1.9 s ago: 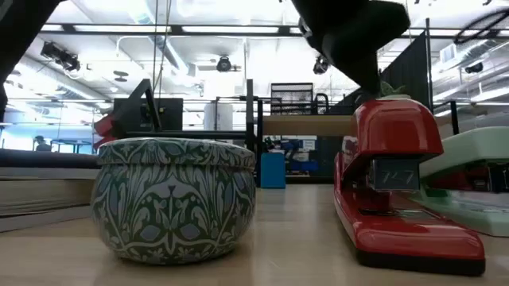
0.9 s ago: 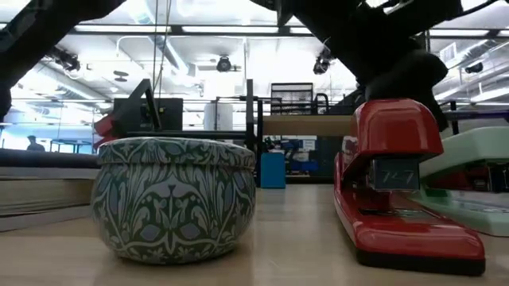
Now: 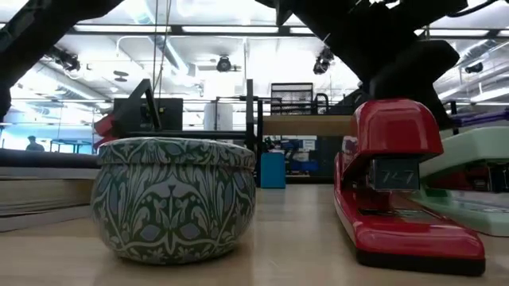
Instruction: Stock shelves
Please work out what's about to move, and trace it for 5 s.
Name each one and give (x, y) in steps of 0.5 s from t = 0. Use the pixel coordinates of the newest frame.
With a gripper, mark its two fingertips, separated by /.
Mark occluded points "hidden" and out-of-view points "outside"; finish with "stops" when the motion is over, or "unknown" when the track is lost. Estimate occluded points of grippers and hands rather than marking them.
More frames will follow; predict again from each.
dark purple pen: (477, 119) (453, 130) (358, 66) (291, 38) (265, 60) (269, 73) (284, 95) (289, 104) stops
red stapler: (402, 187) (402, 187) (402, 187) (402, 187) (402, 187) (402, 187) (402, 187) (402, 187) (402, 187) (395, 186) (363, 185)
mint green stapler: (469, 181) (469, 181) (469, 181) (469, 181) (469, 181) (469, 181) (469, 181) (469, 181) (469, 181) (464, 181) (436, 181)
left gripper: (450, 128)/(454, 124) (418, 127)/(422, 124) (336, 66)/(341, 64) (276, 32)/(280, 31) (253, 49)/(257, 47) (254, 57)/(259, 55) (248, 51)/(257, 48) (249, 58)/(258, 55) (253, 73)/(261, 70) (258, 84)/(264, 83) (265, 85)/(271, 83)
right gripper: (505, 113)/(506, 119) (500, 116)/(501, 122) (480, 105)/(482, 112) (467, 87)/(470, 95) (467, 84)/(469, 91) (467, 83)/(469, 91) (467, 83)/(470, 91) (464, 99)/(471, 105) (460, 126)/(472, 128) (456, 148)/(471, 149) (447, 150)/(459, 158)

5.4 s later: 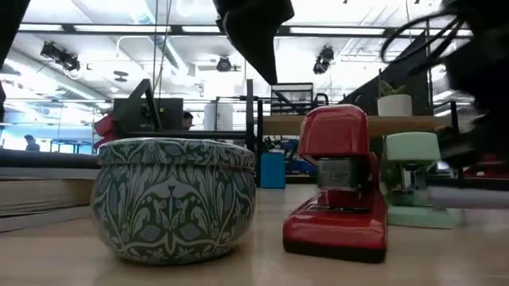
light grey pen: (473, 199) (503, 215) (499, 214) (498, 214) (498, 214) (471, 204) (460, 104) (453, 71) (427, 64) (402, 57) (366, 20)
left gripper: (271, 85)/(276, 83) (323, 59)/(332, 56) (344, 50)/(354, 48) (350, 42)/(364, 38) (357, 34)/(374, 29) (363, 29)/(379, 23) (433, 37)/(453, 32) (415, 106)/(427, 98) (359, 109)/(368, 105) (302, 112)/(309, 111) (319, 45)/(324, 44)
right gripper: (440, 153)/(449, 165) outside outside outside outside outside (495, 92)/(497, 105) (440, 77)/(448, 67) (410, 66)/(416, 64) (380, 54)/(383, 60) (352, 17)/(355, 23)

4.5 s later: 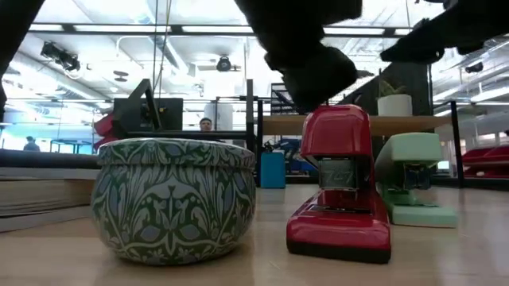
light grey pen: (402, 57) (366, 20) (364, 10) (353, 8) (341, 7) (325, 37) (307, 76) (306, 91) (304, 95) stops
left gripper: (302, 112)/(309, 111) (319, 45)/(324, 44) (330, 25)/(335, 24) (307, 42)/(312, 42) (285, 60)/(289, 60) (288, 66)/(293, 66) (299, 70)/(303, 69) (301, 71)/(306, 71) (305, 70)/(309, 69) (317, 67)/(322, 65) (322, 63)/(327, 61)
right gripper: (380, 54)/(383, 60) (352, 17)/(355, 23) (352, 6)/(355, 11) outside outside outside (294, 73)/(303, 75) (294, 74)/(303, 77) (291, 58)/(300, 62) (282, 69)/(290, 73) (280, 77)/(287, 82)

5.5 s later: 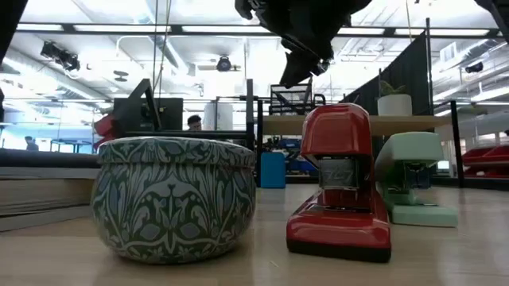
left gripper: (325, 59)/(331, 56) (332, 55)/(338, 52) (337, 52)/(343, 49) (340, 48)/(346, 45) (343, 44)/(348, 41) outside outside (293, 95)/(309, 86) (217, 105)/(228, 101) (80, 106)/(101, 101) (56, 108)/(64, 109)

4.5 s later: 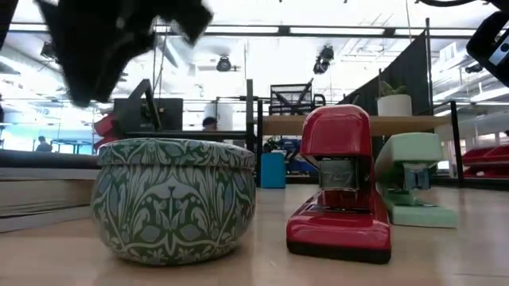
Acadia notebook: (56, 161) (56, 161) (56, 161) (58, 165) (111, 145) (177, 121) (150, 114) (122, 123) (99, 149) (99, 162) (101, 163)
left gripper: (80, 106)/(101, 101) (56, 108)/(64, 109) (16, 163)/(38, 165) (32, 169)/(39, 160) (84, 128)/(90, 119) (144, 75)/(152, 70) (127, 62)/(135, 59) (67, 80)/(76, 75) (14, 129)/(33, 119) (25, 162)/(70, 139) (88, 174)/(131, 159)

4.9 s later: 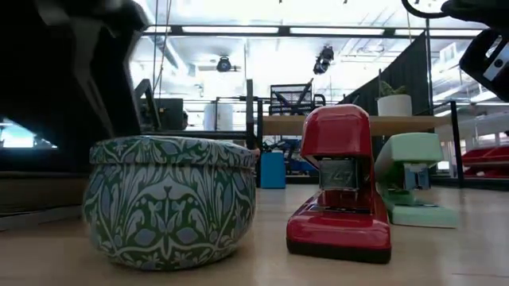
Acadia notebook: (99, 163) (106, 163) (121, 151) (168, 89) (209, 34) (215, 40) (213, 91) (229, 121) (236, 126) (239, 132) (249, 140)
green patterned tin: (169, 203) (158, 205) (150, 207) stops
wooden shelf with black frame: (356, 137) (356, 137) (356, 137) (356, 137) (356, 137) (356, 137) (356, 137) (356, 137) (356, 137) (356, 137) (367, 137)
left gripper: (91, 175)/(139, 159) (74, 173)/(99, 158) (60, 171)/(68, 157) outside outside outside (207, 55)/(213, 56) (223, 85)/(229, 85) (231, 91)/(236, 91) (234, 96)/(240, 96) (244, 102)/(252, 101)

